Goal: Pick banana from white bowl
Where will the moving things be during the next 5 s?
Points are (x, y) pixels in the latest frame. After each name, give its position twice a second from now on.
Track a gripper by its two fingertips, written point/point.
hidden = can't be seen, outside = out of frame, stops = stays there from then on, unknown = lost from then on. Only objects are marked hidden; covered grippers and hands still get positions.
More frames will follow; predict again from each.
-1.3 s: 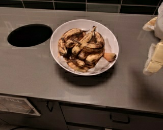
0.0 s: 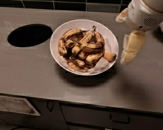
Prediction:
robot gripper with cream fingers: (117, 20)/(124, 63) (107, 20)/(116, 60) (102, 22)/(111, 59) (100, 23)/(110, 59) (98, 23)/(108, 60) (96, 29)/(105, 59) (95, 34)/(103, 58) (95, 38)/(101, 57) (94, 39)/(99, 56) (93, 41)/(98, 55) (93, 42)/(96, 52)

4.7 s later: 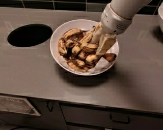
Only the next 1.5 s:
curved brown-spotted banana: (93, 44) (92, 41) (92, 38) (89, 33)
robot gripper with cream fingers: (93, 42)/(98, 54) (93, 41)/(96, 51) (93, 38)/(96, 48) (91, 33)/(93, 45)

